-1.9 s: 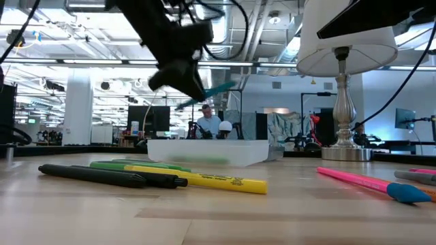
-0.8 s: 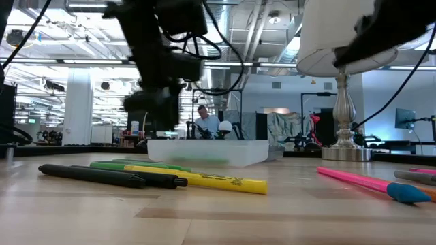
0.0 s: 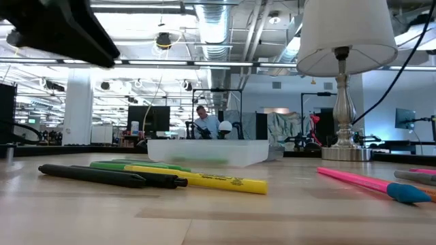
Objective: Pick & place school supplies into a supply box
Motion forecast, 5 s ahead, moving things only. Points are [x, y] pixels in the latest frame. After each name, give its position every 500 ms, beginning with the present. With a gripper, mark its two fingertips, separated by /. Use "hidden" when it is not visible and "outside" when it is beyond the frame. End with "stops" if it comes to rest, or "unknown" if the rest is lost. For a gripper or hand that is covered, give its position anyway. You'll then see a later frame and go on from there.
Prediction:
slim dark pen: hidden hidden hidden hidden hidden hidden [422, 160] [362, 127] [310, 122] [264, 125] [218, 129]
robot's left gripper: [119, 56]/[115, 63] [113, 48]/[108, 54] [113, 49]/[107, 55] [113, 48]/[108, 55] [117, 46]/[112, 53] [118, 46]/[112, 53] [118, 46]/[113, 53] [118, 46]/[114, 54] [118, 47]/[113, 55] [120, 45]/[116, 53] [128, 55]/[125, 64]
robot's right gripper: outside outside outside outside outside outside [435, 159]/[435, 159] [353, 130]/[353, 130] [250, 83]/[251, 83] [227, 88]/[228, 88] [215, 130]/[217, 130]

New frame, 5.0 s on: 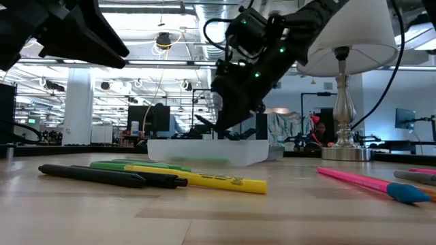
slim dark pen: [218, 129] [217, 156] stops
robot's left gripper: [128, 55]/[125, 64] [132, 62]/[129, 70] [126, 72]/[123, 80] [35, 127]/[22, 132] outside outside outside outside outside outside [36, 130]/[21, 140]
robot's right gripper: [215, 130]/[217, 130] [213, 128]/[216, 128] [211, 103]/[214, 103] [250, 66]/[251, 64] [283, 42]/[284, 38] [279, 46]/[281, 42] [280, 46]/[281, 42] [280, 46]/[281, 42] [280, 46]/[281, 42] [280, 46]/[281, 43] [278, 50]/[280, 46]

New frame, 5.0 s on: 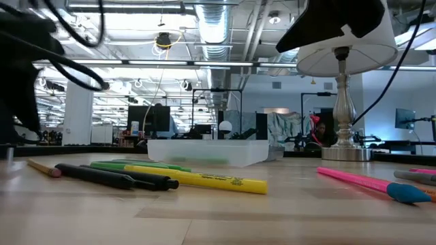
yellow pencil: [44, 168] [44, 168] [47, 168] [49, 168] [45, 169] [32, 170] [22, 172] [20, 172] [19, 172] stops
black pen with clip: [95, 176] [95, 176] [95, 176] [95, 176] [95, 176] [95, 176] [95, 176] [95, 176] [100, 175] [106, 173] [108, 173]
black click pen: [129, 178] [129, 178] [129, 178] [129, 178] [129, 178] [129, 178] [129, 178] [129, 178] [134, 177] [139, 175] [140, 175]
robot's left gripper: [36, 130]/[21, 140] [51, 155]/[35, 163] [62, 165]/[45, 170] [46, 178]/[28, 183] [33, 179]/[15, 183] outside outside outside outside outside outside
robot's right gripper: [278, 50]/[280, 46] [279, 58]/[280, 54] [280, 60]/[281, 56] stops

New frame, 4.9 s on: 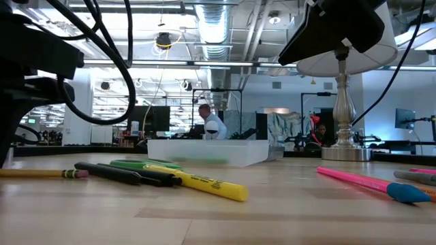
yellow pencil: [17, 173] [17, 159] [84, 106] [180, 99] [201, 112] [203, 154] stops
robot's left gripper: outside outside [88, 108]/[87, 109] [180, 100]/[180, 101] [200, 112]/[200, 113] [204, 116]/[203, 117] [198, 118]/[196, 121] [169, 121]/[165, 123] [165, 114]/[162, 118] [162, 112]/[159, 116] [161, 112]/[158, 117]
robot's right gripper: [281, 62]/[282, 58] [281, 62]/[282, 58] [281, 62]/[282, 58] [281, 62]/[282, 58] [288, 68]/[288, 63] [289, 68]/[288, 63] [291, 72]/[290, 67] [356, 101]/[348, 99] outside outside outside

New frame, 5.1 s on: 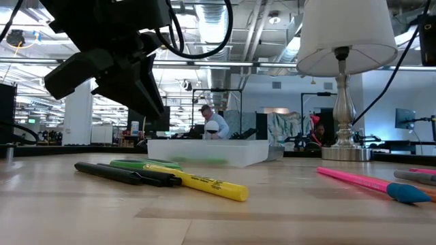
pink highlighter: [429, 172] [428, 173] [427, 174] [426, 174] [426, 174] [426, 174] [426, 174] [426, 174] [424, 168] [398, 148] [342, 121]
gray marker: [421, 178] [415, 178] [409, 179] stops
robot's left gripper: [161, 112]/[158, 117] [161, 112]/[158, 117] [161, 112]/[157, 117] [160, 113]/[157, 117] [160, 113]/[157, 117] [160, 113]/[157, 117] [160, 113]/[157, 117] [160, 113]/[157, 117] [161, 113]/[157, 117] [166, 95]/[164, 100] [159, 37]/[160, 44]
robot's right gripper: outside outside outside outside outside outside outside outside outside [433, 160]/[431, 159] [338, 126]/[338, 124]

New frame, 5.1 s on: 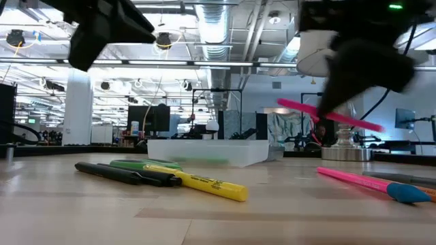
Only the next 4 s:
pink highlighter: [330, 115] [234, 100] [226, 111] [225, 112] [224, 112] [223, 113] [211, 147] [196, 153] [196, 153]
robot's left gripper: [153, 31]/[154, 38] [130, 18]/[131, 25] [127, 15]/[127, 23] [127, 15]/[127, 23] [127, 16]/[127, 23] [127, 16]/[127, 23] [127, 16]/[127, 23] [126, 24]/[125, 31] [127, 28]/[126, 35]
robot's right gripper: [317, 114]/[317, 113] [228, 98]/[228, 98] [219, 109]/[220, 109] [217, 110]/[219, 109] [217, 110]/[218, 110] [216, 111]/[218, 111] [216, 111]/[219, 111] [232, 109]/[233, 108] [264, 76]/[263, 75]

